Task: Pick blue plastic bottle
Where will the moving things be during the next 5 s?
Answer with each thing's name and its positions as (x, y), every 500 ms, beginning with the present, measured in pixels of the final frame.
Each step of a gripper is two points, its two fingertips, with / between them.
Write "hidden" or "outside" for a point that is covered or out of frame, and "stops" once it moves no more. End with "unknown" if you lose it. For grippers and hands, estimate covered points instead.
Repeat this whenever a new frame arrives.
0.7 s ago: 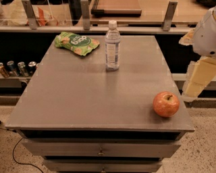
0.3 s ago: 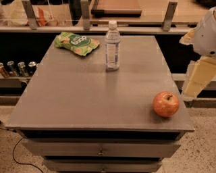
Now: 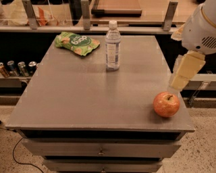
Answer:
clear plastic bottle with blue label: (112, 47) (112, 47) (112, 47) (112, 47) (112, 47) (112, 47) (112, 47) (112, 47) (112, 47) (110, 48) (106, 48)
robot gripper: (172, 91)/(172, 37) (151, 75)/(159, 29) (137, 67)/(148, 26) (127, 64)/(140, 26) (119, 61)/(134, 28) (112, 59)/(129, 29) (107, 58)/(124, 30) (102, 57)/(119, 31) (98, 55)/(115, 32) (96, 53)/(110, 34) (97, 50)/(104, 40)

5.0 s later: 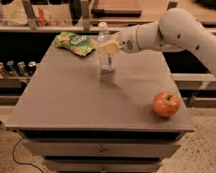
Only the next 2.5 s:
clear plastic bottle with blue label: (106, 48) (108, 45) (110, 41) (112, 35) (113, 30) (113, 28)
robot gripper: (97, 50)/(104, 40) (99, 47)/(106, 36) (101, 43)/(109, 32) (103, 37)/(111, 26) (104, 32)/(112, 21) (104, 30)/(112, 19)

